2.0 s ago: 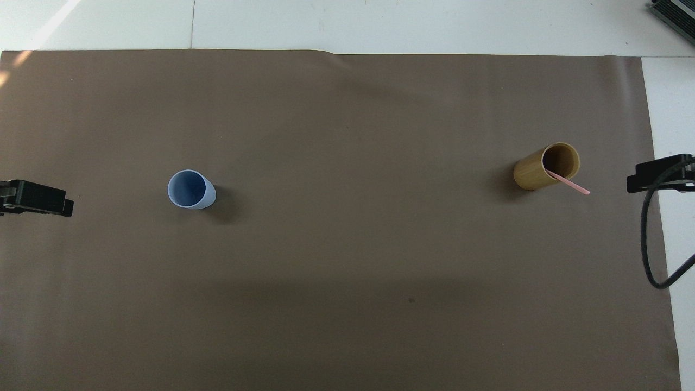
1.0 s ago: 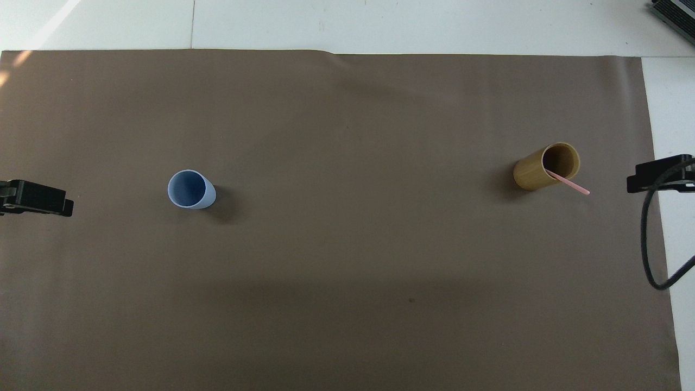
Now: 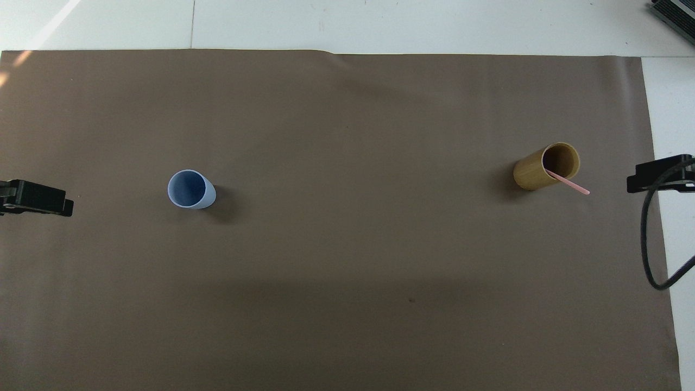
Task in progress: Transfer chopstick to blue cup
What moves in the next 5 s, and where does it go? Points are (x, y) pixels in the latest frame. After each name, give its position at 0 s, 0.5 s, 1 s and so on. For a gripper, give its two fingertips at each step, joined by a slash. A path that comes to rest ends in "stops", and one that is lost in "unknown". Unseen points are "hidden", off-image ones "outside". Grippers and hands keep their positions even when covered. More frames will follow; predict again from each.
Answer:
pink chopstick: (559, 178) (559, 178) (559, 178) (559, 178) (559, 178) (559, 178) (559, 178) (559, 178) (559, 178) (564, 172) (592, 160)
robot's left gripper: (64, 207)/(0, 208) (64, 207)/(0, 208) (64, 207)/(0, 208) (64, 207)/(0, 208) (64, 207)/(0, 208) (64, 207)/(0, 208) (65, 207)/(0, 207) (70, 199)/(7, 199) (136, 184)/(86, 190) (180, 187)/(138, 192) (189, 191)/(161, 195)
robot's right gripper: outside/(633, 185) outside/(633, 185) outside/(633, 185) outside/(644, 197) outside/(637, 196) (666, 190)/(607, 185) (624, 192)/(572, 189) (609, 194)/(563, 195) (590, 195)/(572, 196) (588, 188)/(584, 188) (627, 180)/(622, 180)

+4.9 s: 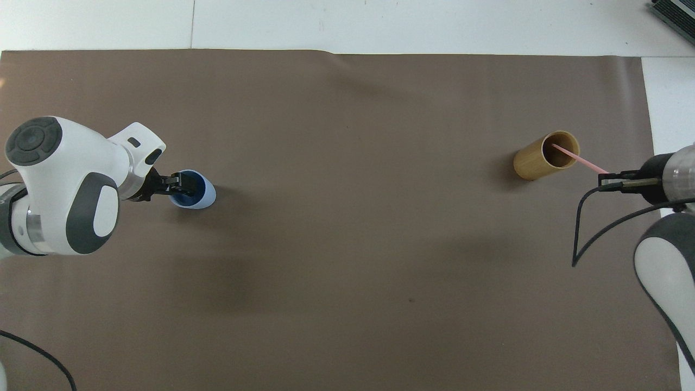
blue cup: (191, 190) (192, 190) (202, 183) (301, 205) (367, 211) (378, 207) stops
pink chopstick: (584, 161) (610, 159) (636, 166) (659, 180) (606, 196) (546, 199) (515, 198) (480, 202) (433, 196) (408, 203) (397, 211)
robot's left gripper: (189, 190)/(151, 195) (178, 190)/(175, 190) (208, 179)/(206, 179) (317, 216)/(315, 216) (354, 212)/(352, 212) (361, 207)/(359, 207) (372, 201)/(350, 204) (349, 178)/(304, 187) (233, 163)/(183, 168) (146, 176)/(92, 171) (87, 195)/(28, 183)
robot's right gripper: (617, 181)/(612, 181) (654, 184)/(649, 184) outside outside (634, 215)/(630, 211) (557, 208)/(553, 204) (528, 211)/(525, 205) (508, 212)/(505, 206) (425, 202)/(423, 197) (403, 216)/(401, 212) (407, 215)/(397, 190)

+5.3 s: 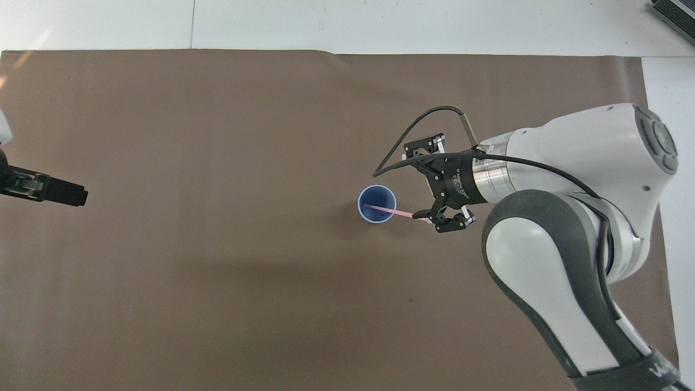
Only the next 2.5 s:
robot's left gripper: (79, 196)/(18, 185) (62, 202)/outside (67, 201)/(3, 188) (73, 204)/(11, 193) stops
robot's right gripper: (417, 212)/(399, 168) (505, 177)/(470, 143) (615, 170)/(564, 152) (687, 173)/(627, 159) (688, 170)/(624, 162) (666, 186)/(603, 182)

